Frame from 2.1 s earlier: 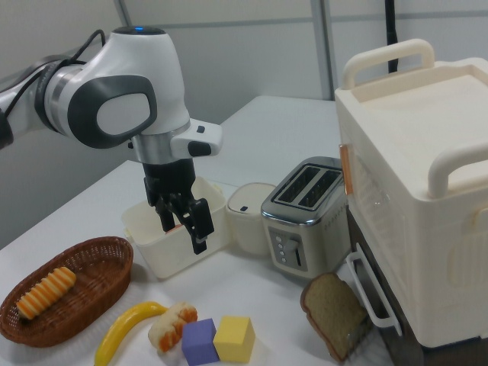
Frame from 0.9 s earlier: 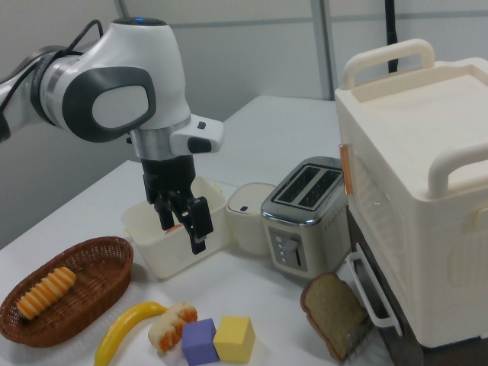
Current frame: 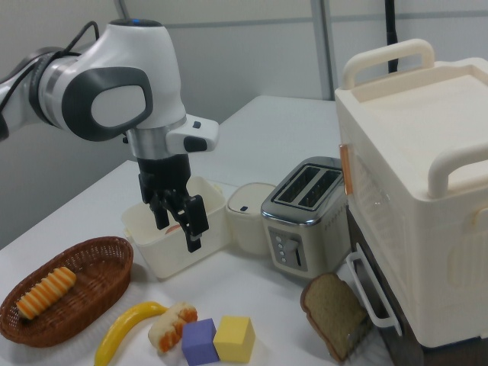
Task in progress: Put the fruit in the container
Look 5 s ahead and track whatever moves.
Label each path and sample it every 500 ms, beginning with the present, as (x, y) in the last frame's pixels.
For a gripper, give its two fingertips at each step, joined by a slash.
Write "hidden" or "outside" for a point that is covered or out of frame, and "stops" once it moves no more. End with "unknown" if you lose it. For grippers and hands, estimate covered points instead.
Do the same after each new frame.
yellow banana: (123, 326) (123, 326) (123, 326) (123, 326) (123, 326) (126, 323) (130, 320) (136, 298) (145, 260) (154, 221) (181, 258)
orange striped bread roll: (47, 293) (47, 293) (47, 293) (46, 293) (46, 293) (53, 297) (59, 300) (62, 302) stops
gripper: (194, 249)/(166, 229) (193, 273)/(164, 254) (178, 292)/(147, 277) (127, 298)/(97, 289) (141, 313)/(117, 304) (142, 316)/(123, 308) (144, 319)/(136, 315) (132, 288)/(123, 283) (139, 227)/(133, 219) (166, 206)/(163, 196) (178, 211)/(177, 186)

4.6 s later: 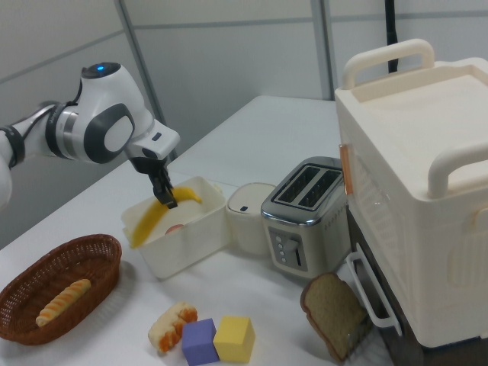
yellow banana: (156, 210) (190, 277) (200, 295) (202, 295) (203, 295) (203, 295) (203, 295) (204, 295) (205, 295) (203, 291) (200, 280)
gripper: (174, 206)/(172, 194) (178, 209)/(176, 183) (171, 196)/(167, 171) (164, 217)/(158, 196) (171, 231)/(163, 210) (193, 245)/(168, 230) (221, 268)/(183, 266) (247, 296)/(210, 303) (238, 297)/(204, 306) (217, 295)/(193, 301) (215, 292)/(203, 295)

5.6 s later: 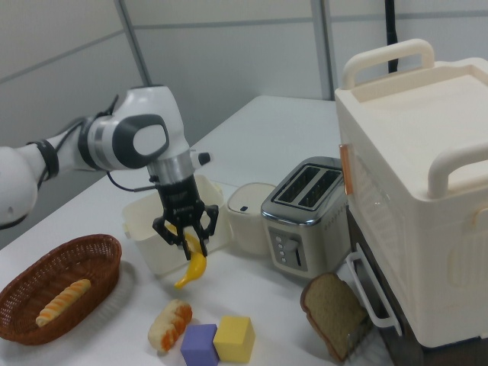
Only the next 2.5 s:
yellow banana: (191, 249) (187, 230) (183, 212) hidden hidden hidden
gripper: (205, 254)/(191, 257) (188, 228)/(177, 226) (177, 207)/(169, 200) (172, 214)/(158, 194) (171, 215)/(152, 199) (180, 228)/(156, 214)

